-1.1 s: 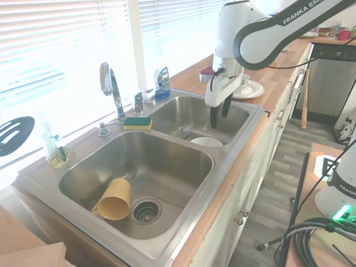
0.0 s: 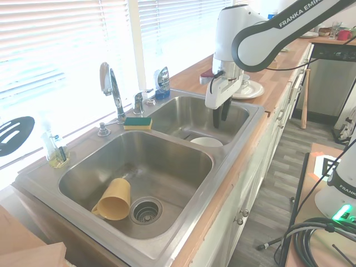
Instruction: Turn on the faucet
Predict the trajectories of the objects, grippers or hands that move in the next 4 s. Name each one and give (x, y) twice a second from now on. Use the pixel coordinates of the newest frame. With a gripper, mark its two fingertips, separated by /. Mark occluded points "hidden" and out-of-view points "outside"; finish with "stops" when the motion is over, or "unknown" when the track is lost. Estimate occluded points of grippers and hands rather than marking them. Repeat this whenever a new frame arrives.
gripper: (225, 121)/(218, 128) (220, 121)/(216, 125) (188, 120)/(187, 121) (167, 110)/(167, 110) (159, 105)/(159, 105) (151, 101)/(151, 101) (144, 95)/(144, 95) (142, 90)/(142, 90) (149, 98)/(149, 98)

